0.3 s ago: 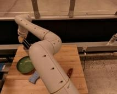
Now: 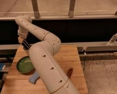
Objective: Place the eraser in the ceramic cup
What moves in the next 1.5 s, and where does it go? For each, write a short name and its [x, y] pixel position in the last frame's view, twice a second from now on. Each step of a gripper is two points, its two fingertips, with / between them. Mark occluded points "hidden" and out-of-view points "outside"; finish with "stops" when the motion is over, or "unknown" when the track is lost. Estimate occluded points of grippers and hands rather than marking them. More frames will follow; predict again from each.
robot's right gripper: [22, 42]/[23, 42] [22, 42]/[23, 42] [21, 44]/[24, 40] [19, 45]/[26, 38]

